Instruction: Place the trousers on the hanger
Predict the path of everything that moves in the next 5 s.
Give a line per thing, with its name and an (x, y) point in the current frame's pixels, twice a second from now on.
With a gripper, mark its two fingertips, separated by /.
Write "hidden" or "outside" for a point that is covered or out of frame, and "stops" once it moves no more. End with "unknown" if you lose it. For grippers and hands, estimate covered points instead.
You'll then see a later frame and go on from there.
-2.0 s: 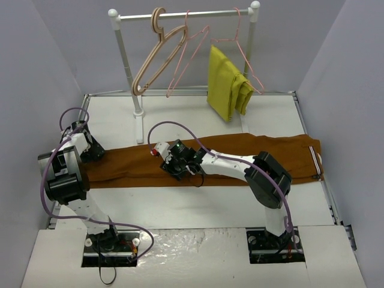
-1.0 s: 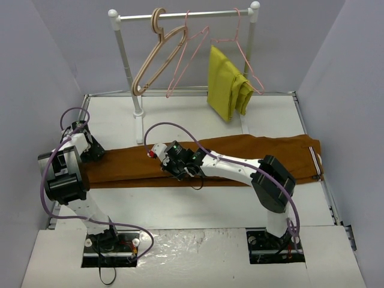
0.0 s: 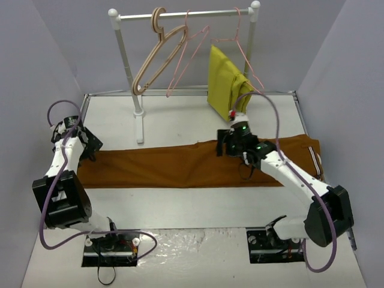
brown trousers: (207, 164) (207, 165) (208, 166) (208, 166) (208, 166) (208, 166) (208, 166) (206, 166) (187, 161) (168, 160) (174, 162)
left gripper: (101, 145)/(94, 160) (108, 165)/(92, 181) (92, 164)/(89, 175) (93, 165)/(89, 175) (92, 167)/(89, 176) (94, 169)/(91, 181) (89, 173)/(87, 185) (85, 178)/(85, 183) (60, 127)/(59, 130) (71, 108)/(70, 112) (132, 130)/(130, 133)
right gripper: (219, 155)/(234, 155) (258, 159)/(270, 169) (271, 156)/(283, 169) (265, 158)/(277, 170) (262, 159)/(275, 170) (261, 161)/(274, 172) (260, 161)/(274, 172) (259, 162)/(273, 173) (253, 164)/(267, 173) (254, 156)/(267, 165) (258, 145)/(270, 155)

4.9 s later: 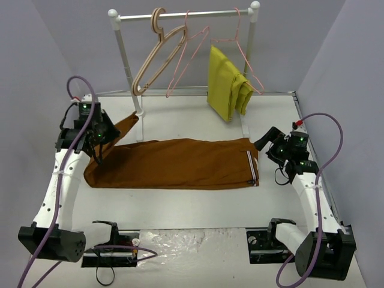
brown trousers: (172, 162) (185, 160) (195, 160) (198, 161) (198, 163) (197, 163) (197, 163) (218, 166) (222, 166) stops
left gripper: (119, 131)/(118, 134) (178, 126)/(176, 129) (221, 127)/(219, 130) (239, 134)/(237, 142) (252, 139)/(250, 157) (197, 131)/(199, 154) (156, 173)/(160, 180) (175, 185)/(177, 190) (174, 167)/(176, 173) (170, 151)/(172, 156) (168, 155)/(169, 160)
right gripper: (256, 148)/(269, 157) (263, 137)/(275, 148) (268, 135)/(280, 147) (268, 139)/(280, 150) (266, 141)/(279, 151) (245, 146)/(258, 152) (218, 163)/(231, 167) (239, 162)/(252, 171) (212, 164)/(226, 170) (179, 166)/(190, 170) (173, 174)/(181, 176)

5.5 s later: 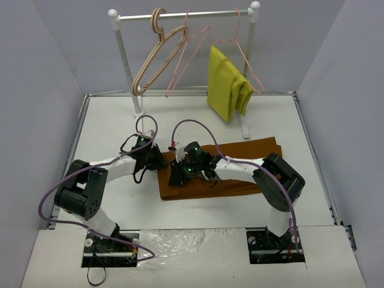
brown trousers: (220, 169) (220, 169) (220, 170) (219, 170) (218, 170) (218, 170) (218, 170) (218, 170) (218, 170) (219, 170) (232, 170)
pink wire hanger: (188, 55) (188, 55) (188, 55) (188, 55) (188, 55) (188, 55) (190, 57) (186, 52) (179, 49) (173, 111) (159, 141)
left gripper: (164, 162)/(166, 166) (163, 163)/(164, 168) (161, 164)/(161, 168) (152, 123)/(157, 140) (156, 67)/(165, 92) (172, 52)/(178, 75) (182, 61)/(183, 72) (181, 63)/(181, 69) (174, 64)/(174, 70) (167, 121)/(166, 126) (155, 151)/(154, 156)
right gripper: (170, 183)/(178, 184) (164, 195)/(175, 195) (166, 199)/(176, 198) (185, 169)/(202, 169) (208, 153)/(225, 153) (215, 152)/(231, 152) (214, 152)/(230, 152) (214, 154)/(230, 154) (216, 157)/(231, 157) (214, 159)/(228, 159) (230, 157)/(241, 162)

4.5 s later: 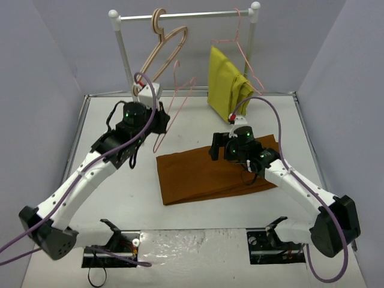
brown trousers: (218, 170) (231, 170) (239, 170) (239, 170) (240, 169) (240, 168) (231, 167) stops
pink wire hanger: (174, 108) (160, 138) (153, 160) (153, 164) (154, 167) (159, 167) (166, 168) (170, 168) (172, 167) (174, 168) (176, 168)
left gripper: (168, 118)/(167, 123) (156, 148)/(155, 153) (150, 169)/(149, 174) (149, 176)/(149, 180) (151, 179)/(150, 184) (156, 179)/(156, 184) (162, 179)/(162, 184) (166, 179)/(165, 184) (168, 179)/(167, 184) (174, 179)/(173, 184) (177, 179)/(176, 184)
right gripper: (213, 159)/(227, 159) (228, 158)/(240, 162) (229, 160)/(239, 166) (192, 174)/(201, 176) (177, 179)/(184, 179) (180, 175)/(183, 175) (171, 169)/(175, 169) (177, 167)/(184, 168) (181, 173)/(188, 174) (179, 176)/(186, 177) (179, 162)/(187, 166)

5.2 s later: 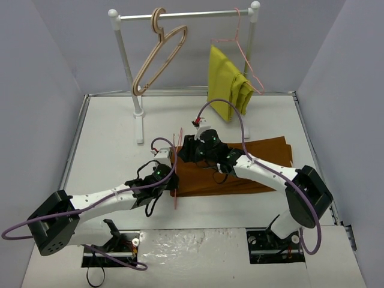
brown trousers: (230, 168) (230, 168) (230, 168) (230, 168) (230, 168) (225, 167) (212, 168) (204, 169) (204, 169) (203, 164) (195, 144)
pink wire hanger: (176, 167) (178, 167) (179, 166) (183, 166) (185, 166) (192, 167) (201, 166) (205, 165) (205, 166) (206, 156) (205, 128)
left gripper: (178, 179)/(177, 184) (179, 178)/(178, 183) (177, 170)/(182, 182) (158, 156)/(170, 174) (167, 160)/(177, 172) (168, 162)/(172, 168) (157, 167)/(158, 170) (149, 170)/(151, 173) (149, 170)/(151, 173) (141, 154)/(151, 166) (133, 119)/(155, 137)
right gripper: (179, 157)/(188, 161) (177, 162)/(185, 166) (177, 162)/(182, 165) (180, 161)/(183, 164) (183, 162)/(186, 165) (190, 163)/(193, 166) (199, 162)/(202, 165) (202, 161)/(205, 164) (202, 162)/(205, 165) (202, 151)/(205, 153) (202, 121)/(205, 124)

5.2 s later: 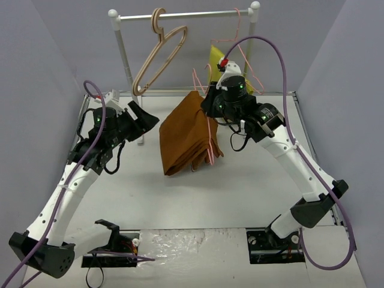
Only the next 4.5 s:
brown trousers: (190, 134) (193, 142) (193, 143) (188, 148) (180, 157) (180, 158) (183, 154) (185, 151) (188, 148) (192, 146)
pink wire hanger: (205, 114) (199, 121) (196, 122) (188, 124) (179, 125) stops
left gripper: (131, 103)/(158, 121) (165, 108)/(190, 128) (184, 114)/(204, 135) (185, 129)/(192, 137) (177, 132)/(179, 136) stops
right gripper: (203, 106)/(206, 110) (195, 114)/(198, 117) (193, 114)/(196, 117) (197, 111)/(207, 115) (203, 111)/(220, 116) (190, 123)/(207, 127) (187, 123)/(198, 127) (188, 122)/(193, 126) (193, 119)/(198, 124) (198, 117)/(208, 123)

